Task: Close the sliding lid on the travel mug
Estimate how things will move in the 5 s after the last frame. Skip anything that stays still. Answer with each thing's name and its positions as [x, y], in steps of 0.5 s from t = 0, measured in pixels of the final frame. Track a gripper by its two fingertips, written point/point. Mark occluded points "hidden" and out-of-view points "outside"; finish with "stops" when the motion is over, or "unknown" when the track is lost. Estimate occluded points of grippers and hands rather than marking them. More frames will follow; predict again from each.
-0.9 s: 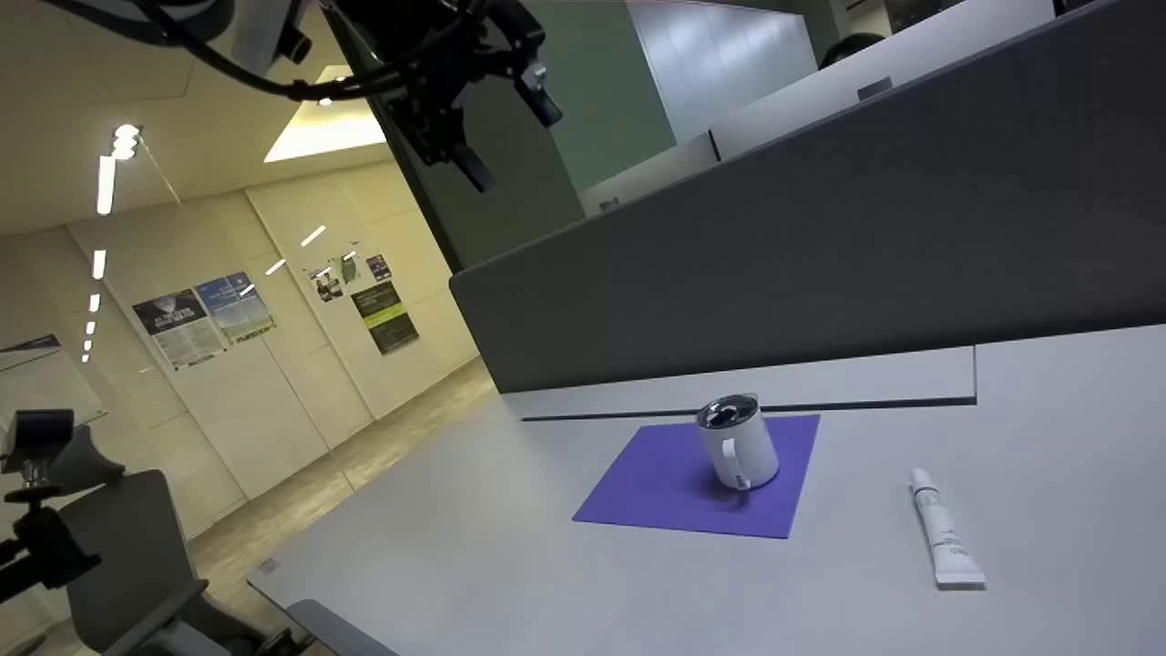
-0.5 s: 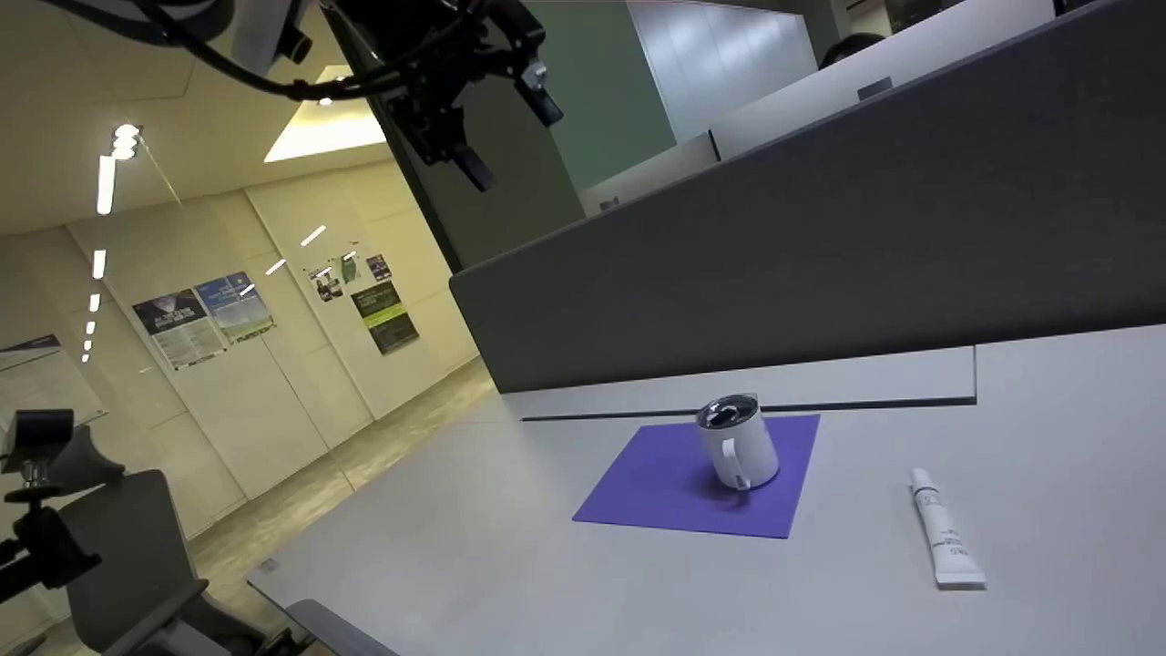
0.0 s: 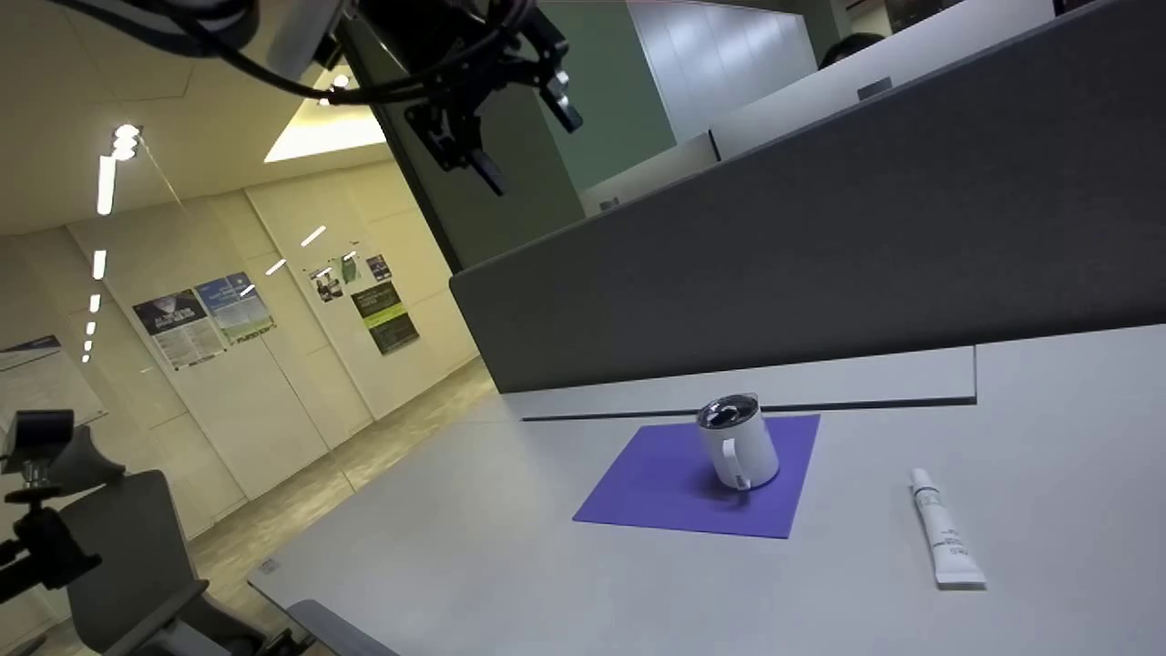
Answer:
black robot gripper: [501, 193]/[576, 128] [605, 258]/[658, 223] [684, 326]/[703, 314] [725, 366]/[731, 362] [729, 370]/[734, 366] [736, 389]/[743, 385] [733, 399]/[740, 396] [728, 408]/[736, 404] [726, 413]/[733, 409] [719, 410]/[730, 404] [707, 380]/[738, 364]

